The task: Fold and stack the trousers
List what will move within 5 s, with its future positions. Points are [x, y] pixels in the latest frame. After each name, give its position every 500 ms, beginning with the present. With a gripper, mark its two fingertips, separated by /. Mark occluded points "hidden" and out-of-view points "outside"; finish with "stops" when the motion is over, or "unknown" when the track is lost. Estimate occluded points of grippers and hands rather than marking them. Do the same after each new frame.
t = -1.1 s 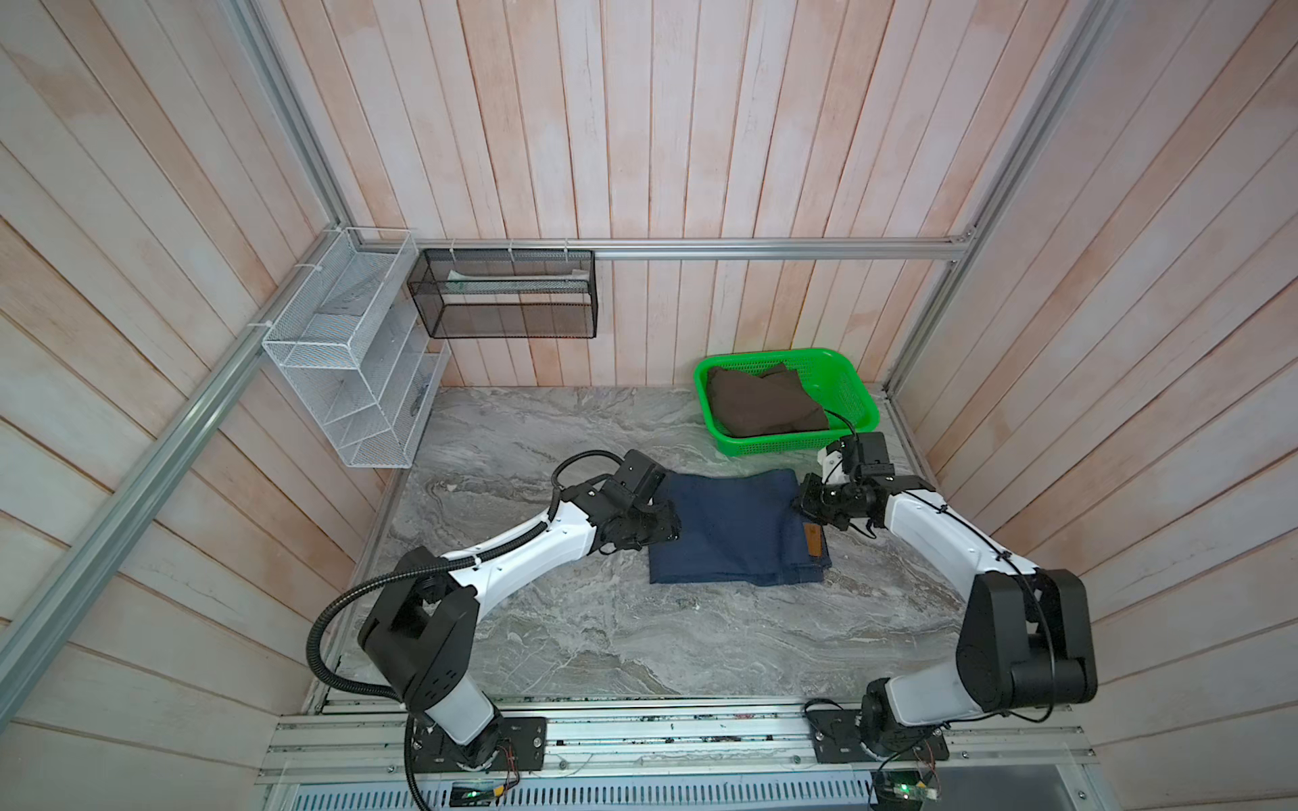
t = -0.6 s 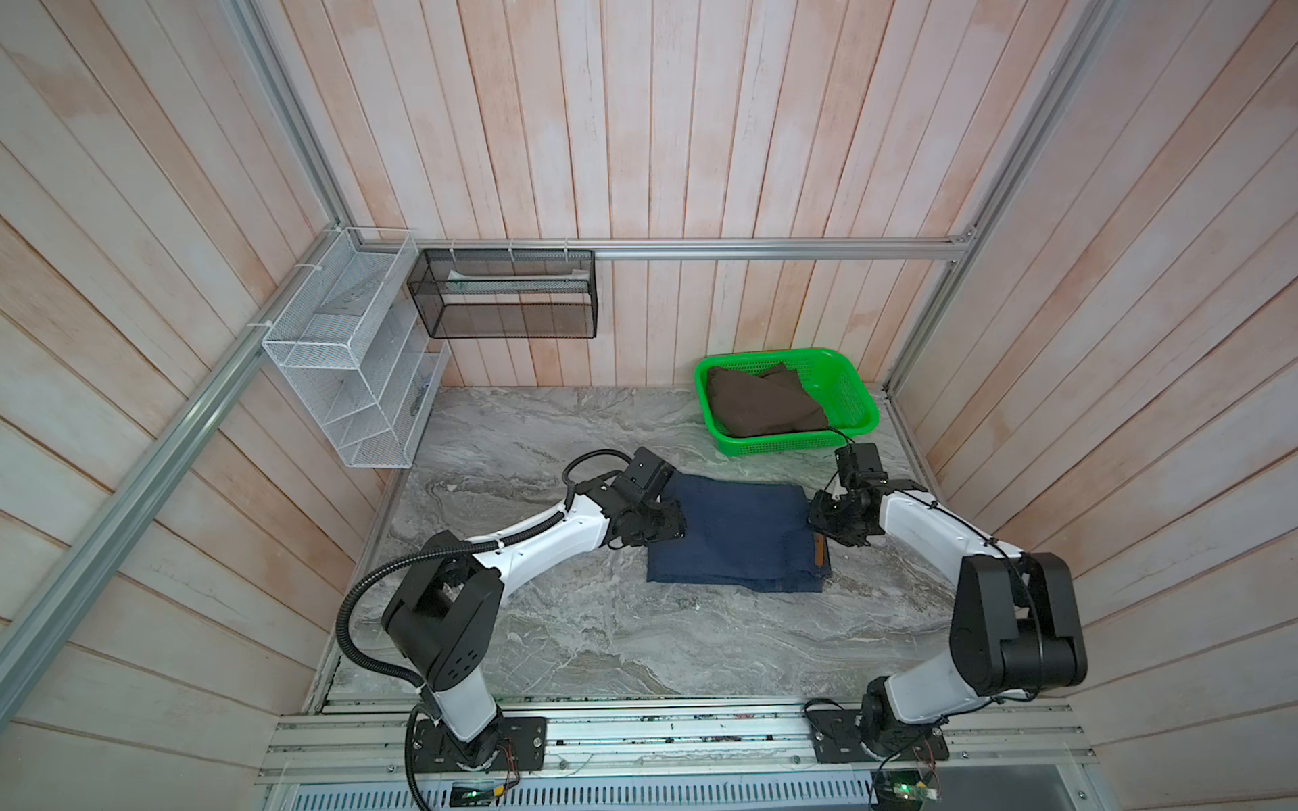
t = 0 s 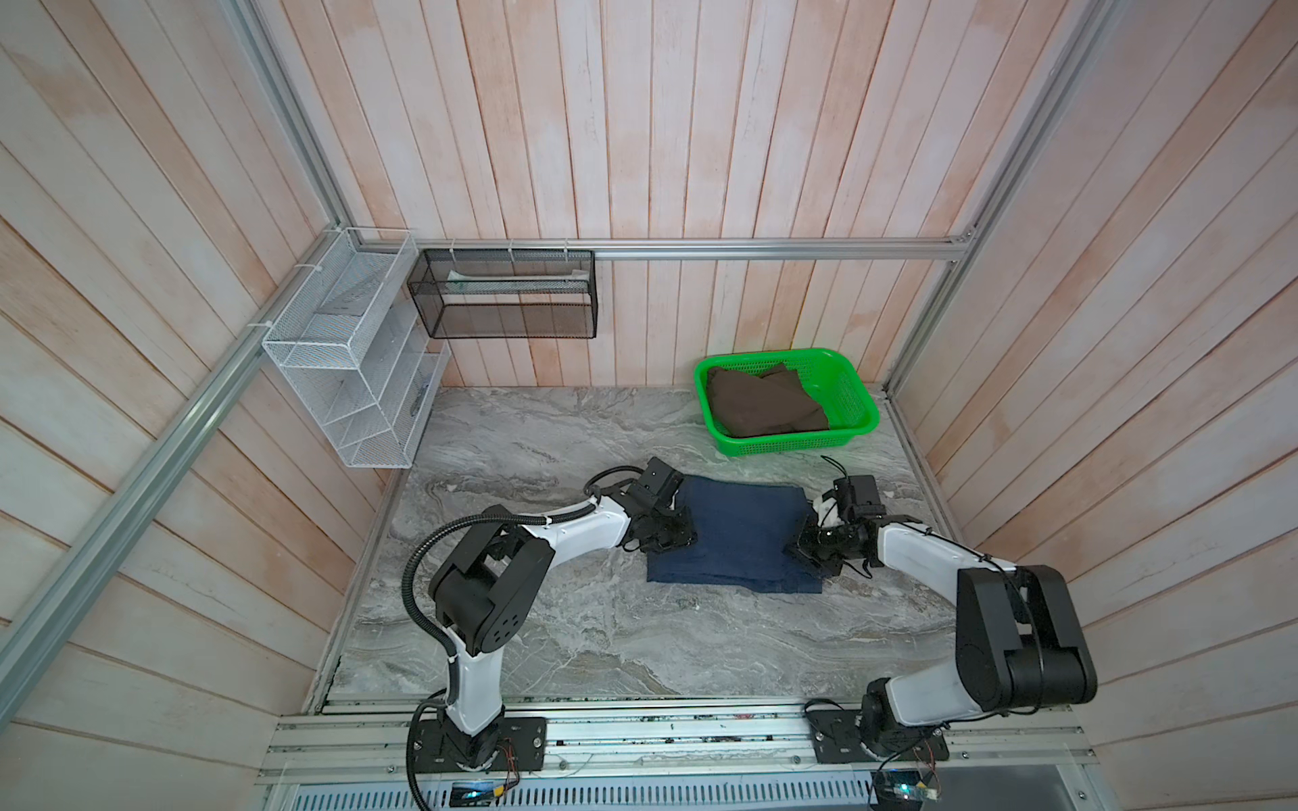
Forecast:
folded blue jeans: [736, 533] [744, 533] [744, 533] [744, 533] [733, 533] [720, 533] [624, 532] [600, 531] [600, 531] [578, 501] [535, 452]
robot's left gripper: [684, 541]/[698, 538] [672, 547]/[695, 542] [672, 547]/[696, 541] [694, 530]/[728, 528] [723, 534]/[763, 534] [701, 548]/[743, 549] [576, 546]/[619, 542] [559, 547]/[608, 535] [570, 560]/[614, 544] [542, 528]/[583, 514] [499, 473]/[538, 463]
robot's right gripper: [784, 550]/[784, 550] [791, 540]/[801, 548] [792, 493]/[798, 498] [802, 484]/[815, 496] [824, 463]/[837, 476] [822, 474]/[835, 487] [819, 481]/[832, 494] [804, 486]/[816, 498] [783, 493]/[797, 504] [769, 499]/[783, 510] [738, 511]/[752, 521]

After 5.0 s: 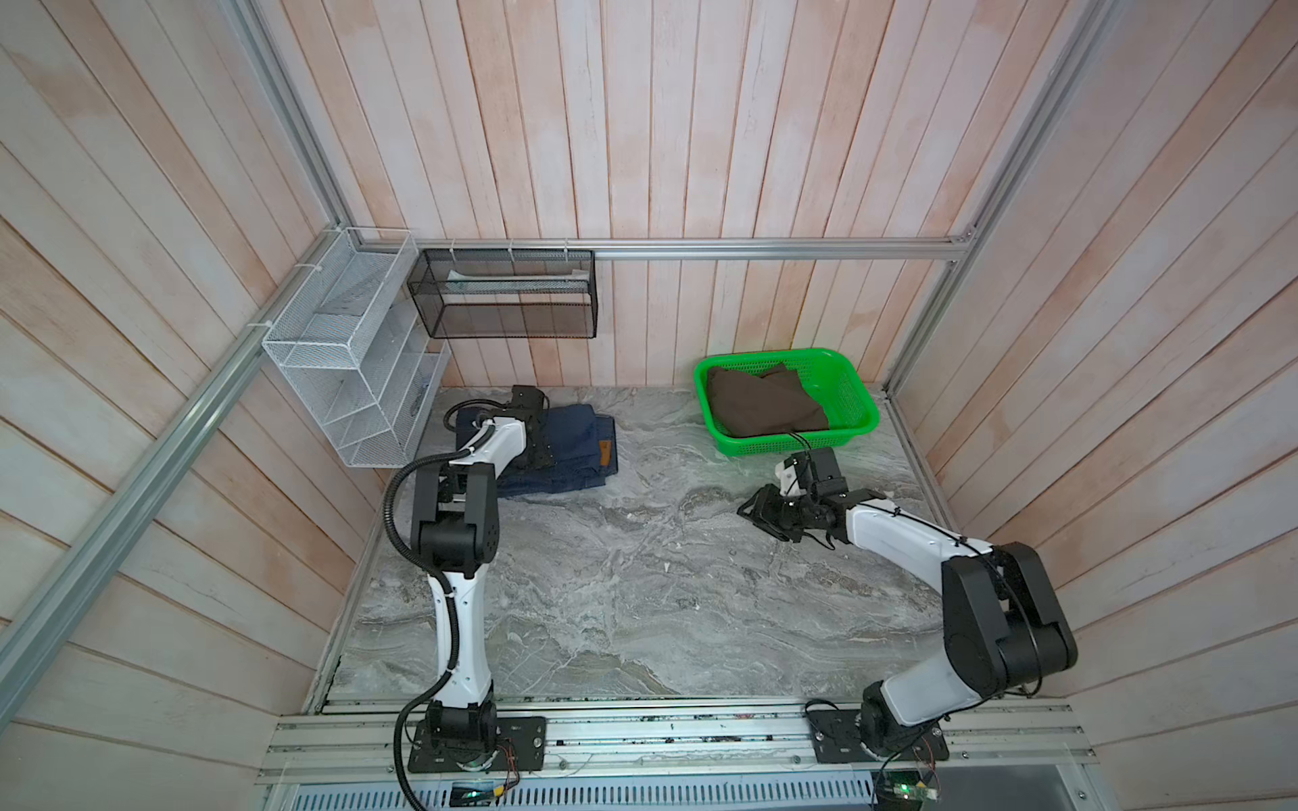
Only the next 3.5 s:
folded blue jeans: [535, 452] [516, 427] stops
robot's left gripper: [499, 473]/[538, 463] [484, 436]/[523, 432] [495, 383]/[550, 378] [461, 508]/[513, 489] [428, 533]/[476, 503] [442, 522]/[490, 499] [461, 499]/[510, 487] [463, 497]/[512, 487]
robot's right gripper: [738, 511]/[752, 521] [728, 506]/[742, 515] [768, 466]/[784, 474] [843, 472]/[867, 479] [882, 500]/[906, 512] [856, 495]/[885, 503] [843, 489]/[892, 501] [842, 489]/[892, 500]

